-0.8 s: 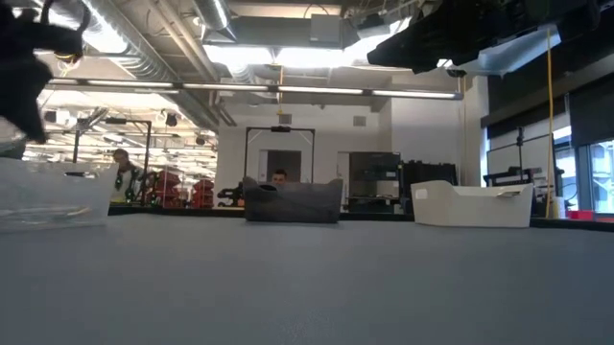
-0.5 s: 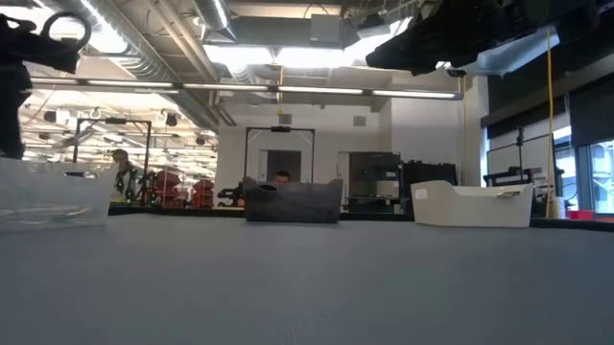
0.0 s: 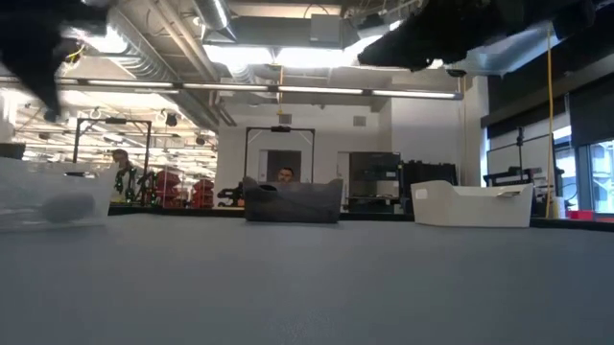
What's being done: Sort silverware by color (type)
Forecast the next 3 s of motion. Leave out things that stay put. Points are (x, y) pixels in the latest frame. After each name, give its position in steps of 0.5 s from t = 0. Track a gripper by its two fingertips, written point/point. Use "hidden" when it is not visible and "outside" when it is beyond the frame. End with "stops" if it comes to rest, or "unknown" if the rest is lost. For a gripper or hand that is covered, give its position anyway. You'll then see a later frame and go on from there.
robot's left gripper: (60, 125)/(61, 128) (200, 90)/(200, 89) (178, 78)/(178, 78) (160, 103)/(160, 103) (154, 100)/(154, 99) stops
robot's right gripper: (367, 51)/(362, 57) (392, 36)/(390, 39) (439, 82)/(439, 82) (466, 110)/(466, 110) (478, 100)/(477, 100) stops

